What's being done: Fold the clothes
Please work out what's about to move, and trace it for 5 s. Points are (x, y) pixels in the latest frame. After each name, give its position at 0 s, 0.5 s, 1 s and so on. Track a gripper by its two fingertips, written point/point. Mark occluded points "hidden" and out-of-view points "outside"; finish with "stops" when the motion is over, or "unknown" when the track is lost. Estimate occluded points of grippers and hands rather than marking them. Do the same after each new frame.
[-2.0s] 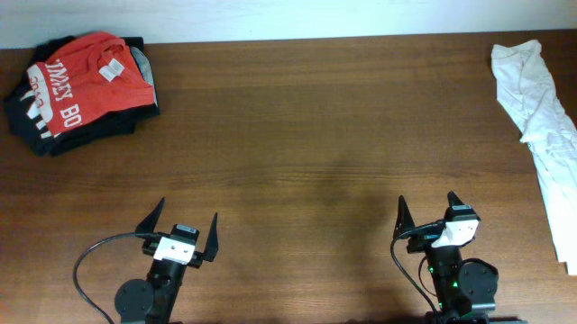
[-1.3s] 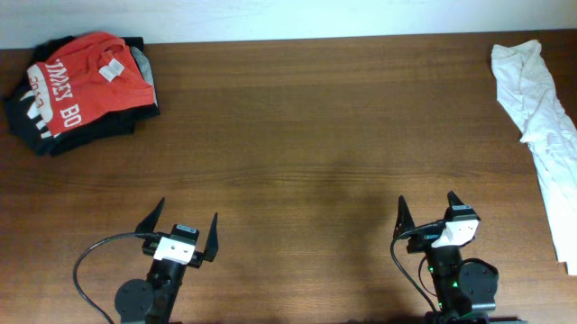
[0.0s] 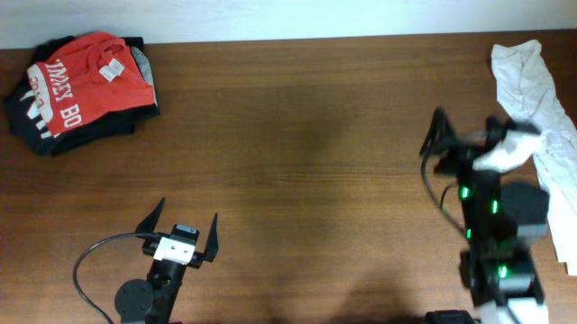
white t-shirt: (546, 140) (546, 140) (546, 140) (546, 140) (546, 140) (546, 140) (428, 140) (343, 143) (335, 147) stops
robot's left gripper: (164, 200)/(212, 214) (164, 200)/(212, 214) (164, 200)/(212, 214) (164, 200)/(212, 214) (164, 200)/(212, 214) (164, 200)/(212, 214) (164, 200)/(212, 214) (164, 200)/(212, 214) (164, 200)/(212, 214) (180, 198)/(227, 221) (184, 177)/(230, 206)
robot's right gripper: (438, 112)/(488, 119) (544, 97)/outside (522, 131)/(559, 151) (530, 131)/(559, 149) (532, 139)/(548, 148) (552, 131)/(553, 131) (356, 82)/(357, 82) (229, 148)/(256, 138) (393, 98)/(424, 114) (470, 115)/(497, 143) (470, 115)/(497, 143)

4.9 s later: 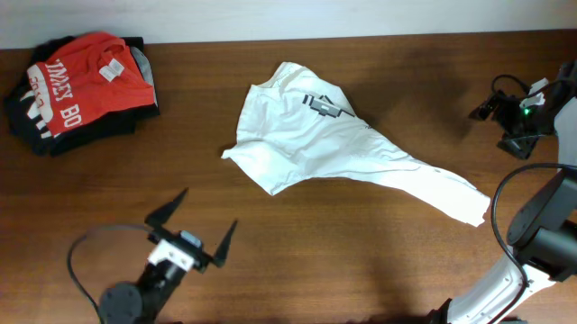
white t-shirt: (335, 147) (335, 147) (335, 147) (335, 147) (336, 147) (337, 147) (338, 148) (299, 154) (233, 166) (206, 171) (206, 172)
robot's left gripper: (189, 193)/(235, 222) (197, 148)/(237, 170) (238, 159)/(277, 151) (241, 152)/(280, 141) (237, 184)/(271, 169) (240, 184)/(263, 174) (248, 174)/(248, 174) (209, 152)/(209, 152) (96, 155)/(96, 155) (97, 162)/(97, 162) (97, 165)/(97, 165)
robot's right gripper: (470, 115)/(497, 143) (470, 115)/(497, 143) (470, 115)/(497, 143) (470, 115)/(497, 143) (470, 115)/(497, 143) (470, 115)/(497, 143) (470, 115)/(497, 143) (458, 115)/(480, 146) (349, 162)/(380, 162) (313, 236)/(337, 216) (315, 253)/(330, 237)

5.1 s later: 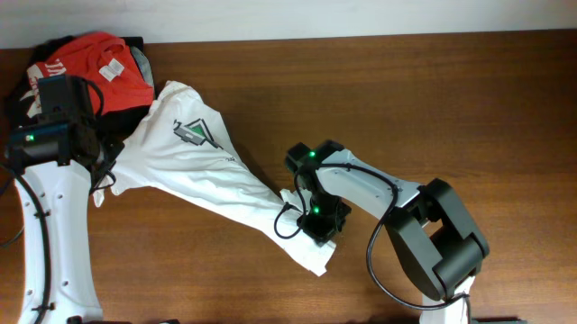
white t-shirt: (206, 173) (209, 174) (234, 164) (234, 166) (234, 167) (234, 167) (235, 167) (237, 166) (238, 166) (252, 165) (288, 164)
robot's left gripper: (97, 165)/(97, 165) (101, 164)/(101, 164) (139, 128)/(139, 128) (137, 136)/(137, 136) (137, 137)/(137, 137) (137, 137)/(137, 137) (137, 137)/(137, 137) (137, 137)/(137, 137) (138, 138)/(138, 138) (138, 138)/(138, 138) (130, 122)/(130, 122)
robot's right gripper: (321, 245)/(324, 242) (336, 231)/(336, 231) (359, 177)/(363, 176) (347, 220)/(365, 215) (350, 223)/(367, 220) (352, 219)/(364, 218) (353, 203)/(353, 203) (356, 196)/(361, 195) (351, 210)/(367, 209) (356, 201)/(356, 201) (412, 125)/(412, 125)

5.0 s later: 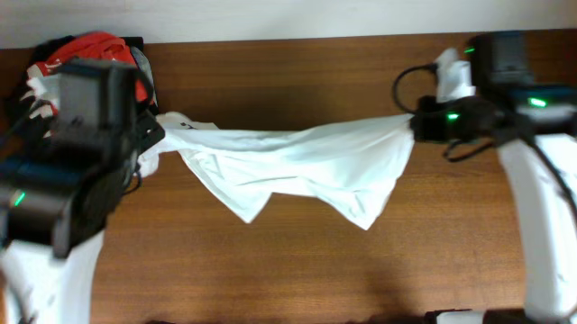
white t-shirt: (288, 164) (269, 166) (290, 167) (288, 167) (288, 167) (288, 167) (288, 167) (288, 167) (287, 170) (284, 178) (284, 178)
robot's left gripper: (130, 122)/(130, 122) (40, 82)/(40, 82) (192, 54)/(203, 50) (129, 81)/(182, 61) (117, 142)/(179, 122) (201, 264)/(243, 243) (207, 287)/(241, 257) (221, 276)/(230, 267) (199, 275)/(199, 275) (168, 284)/(168, 284) (168, 275)/(168, 275)
robot's right gripper: (412, 125)/(412, 125) (515, 79)/(516, 79) (425, 58)/(453, 65) (433, 67)/(482, 81) (446, 98)/(500, 113) (424, 121)/(472, 134) (424, 117)/(472, 130) (424, 116)/(472, 129) (423, 120)/(470, 133) (410, 180)/(452, 196) (401, 205)/(435, 225)

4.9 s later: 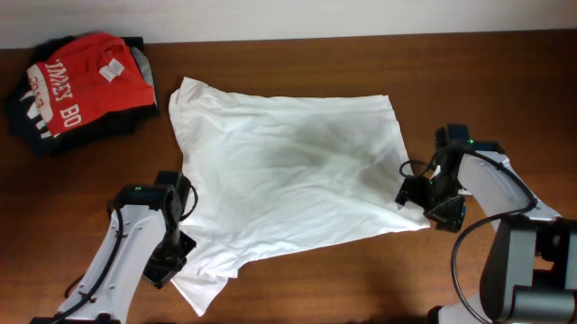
white t-shirt: (284, 178) (284, 178) (284, 178) (297, 179) (303, 176) (316, 147) (316, 83) (312, 139) (308, 186) (305, 194) (306, 190)
robot's left gripper: (168, 275)/(168, 275) (168, 273)/(168, 273) (169, 272)/(169, 272) (184, 231)/(184, 231) (158, 226)/(158, 226) (216, 82)/(216, 82) (121, 10)/(121, 10) (195, 127)/(195, 127) (187, 217)/(187, 217) (178, 238)/(178, 238) (185, 204)/(185, 204)
robot's right gripper: (401, 208)/(436, 227) (410, 213)/(446, 237) (416, 221)/(428, 229) (450, 218)/(450, 218) (462, 209)/(462, 209) (446, 83)/(447, 84) outside (479, 138)/(479, 138) (462, 220)/(462, 221) (468, 237)/(468, 237) (454, 234)/(454, 235)

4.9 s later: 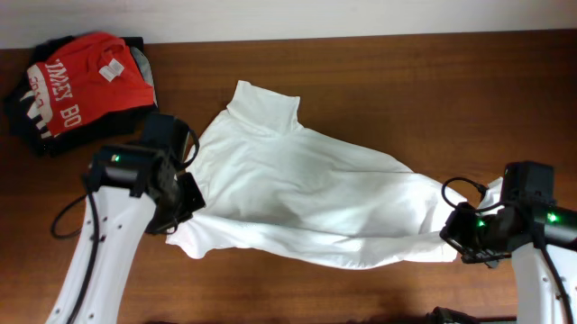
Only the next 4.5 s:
white t-shirt: (307, 191) (305, 187) (305, 187) (305, 187) (305, 187) (305, 187) (305, 187) (291, 176) (278, 167) (278, 167)
robot's left gripper: (184, 213)/(184, 213) (193, 164)/(193, 164) (190, 151)/(202, 145) (191, 105)/(234, 97) (223, 65)/(261, 69) (225, 87)/(257, 89) (238, 97)/(238, 97) (204, 99)/(204, 99) (176, 105)/(176, 105) (176, 106)/(177, 106)
robot's right gripper: (445, 236)/(445, 236) (461, 232)/(461, 232) (462, 227)/(466, 231) (448, 178)/(486, 206) (432, 179)/(471, 202) (432, 179)/(471, 202) (436, 180)/(476, 203) (440, 158)/(479, 180) (411, 124)/(442, 134) (399, 136)/(420, 141)

